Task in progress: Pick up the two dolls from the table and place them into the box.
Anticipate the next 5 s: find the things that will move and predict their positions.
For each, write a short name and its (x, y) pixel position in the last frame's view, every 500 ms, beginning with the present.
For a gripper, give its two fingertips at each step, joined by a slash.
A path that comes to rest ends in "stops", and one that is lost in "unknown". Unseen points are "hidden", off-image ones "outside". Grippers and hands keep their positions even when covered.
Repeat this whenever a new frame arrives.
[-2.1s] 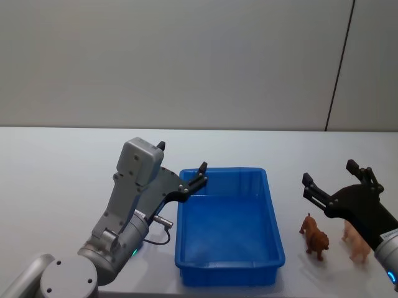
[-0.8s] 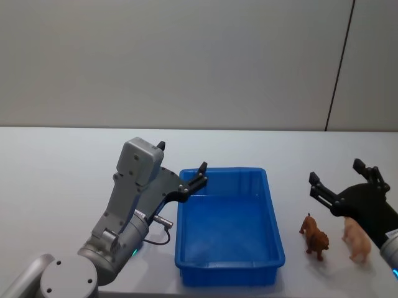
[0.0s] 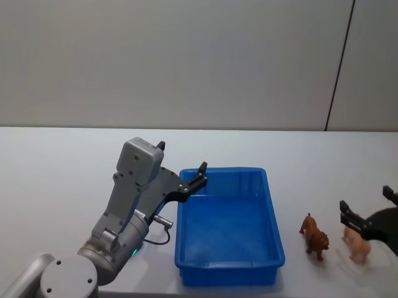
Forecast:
pink toy pig: (356, 238) (356, 238) (356, 238) (354, 236) (350, 219) (330, 184) (292, 191) (249, 227) (206, 241) stops
robot's right gripper: (341, 207)/(381, 193) (342, 230)/(380, 215) (334, 245)/(370, 231) (337, 244)/(359, 237) (340, 227)/(354, 223) (324, 188)/(338, 183) (273, 180)/(286, 173) (241, 200)/(256, 190) (232, 206)/(263, 186) (261, 201)/(296, 181) (288, 222)/(323, 202)

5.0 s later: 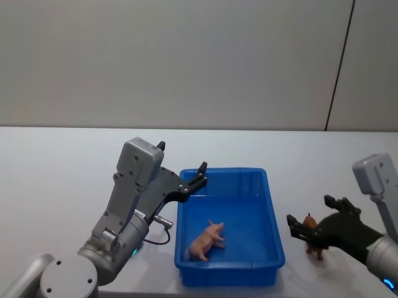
brown toy lion: (315, 237) (315, 237) (315, 228) (314, 213) (314, 199) (296, 184) (265, 206) (239, 252) (233, 251) stops
robot's left gripper: (161, 144)/(200, 163) (161, 144)/(200, 163) (161, 144)/(201, 163) (161, 144)/(200, 163) (161, 144)/(201, 163) (161, 144)/(200, 163) (161, 144)/(200, 163) (161, 144)/(200, 163) (161, 144)/(201, 163) (158, 146)/(198, 164) (135, 167)/(176, 182)
robot's right gripper: (288, 222)/(323, 202) (301, 247)/(334, 227) (301, 255)/(332, 236) (305, 245)/(322, 236) (307, 222)/(322, 214) (295, 182)/(310, 174) (259, 199)/(274, 190) (241, 215)/(271, 195) (264, 209)/(297, 187) (281, 209)/(314, 187) (286, 209)/(319, 187)

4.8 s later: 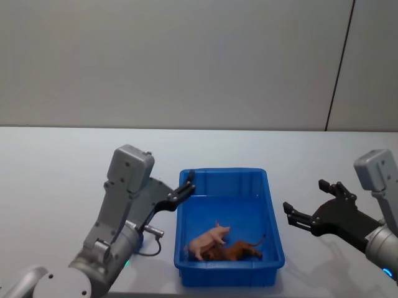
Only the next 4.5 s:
round blue toy: (131, 238) (131, 238) (131, 238) (131, 238) (131, 238) (128, 237) (126, 223) (154, 188) (210, 200) (227, 207)
robot's left gripper: (146, 156)/(186, 173) (120, 186)/(161, 198) (111, 207)/(149, 219) (114, 220)/(149, 234) (114, 227)/(147, 240) (116, 229)/(139, 239) (118, 218)/(135, 225) (146, 180)/(159, 188) (186, 147)/(208, 167) (205, 127)/(232, 155)

